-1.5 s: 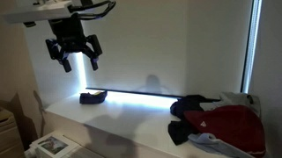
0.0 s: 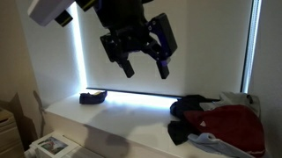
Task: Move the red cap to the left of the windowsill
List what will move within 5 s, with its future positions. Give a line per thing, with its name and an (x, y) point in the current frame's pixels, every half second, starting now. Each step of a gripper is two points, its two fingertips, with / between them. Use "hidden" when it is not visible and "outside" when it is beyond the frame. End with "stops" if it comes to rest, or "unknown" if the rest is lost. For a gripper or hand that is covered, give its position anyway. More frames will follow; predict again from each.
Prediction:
gripper: (163, 77)/(131, 76) (177, 45)/(147, 52) (217, 22)/(182, 31) (199, 47)/(170, 48) (198, 55)/(175, 53) (208, 77)/(190, 70) (216, 105)/(198, 94) (226, 109)/(213, 97) (228, 118)/(217, 104) (234, 125)/(222, 110) (247, 123)/(236, 107)

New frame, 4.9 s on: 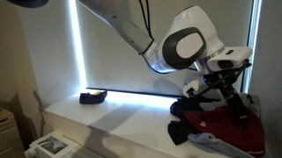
red cap: (230, 128) (230, 128) (231, 129) (229, 128) (207, 103) (185, 79) (162, 58) (133, 60) (113, 65) (96, 71) (83, 65)
gripper: (246, 123)/(235, 106) (242, 126)/(232, 109) (239, 125)/(232, 113) (236, 122)/(234, 118) (236, 110)/(235, 110) (202, 61)/(201, 61) (157, 49)/(157, 49) (129, 50)/(129, 50) (110, 56)/(109, 56) (94, 64)/(93, 64) (71, 54)/(71, 54)

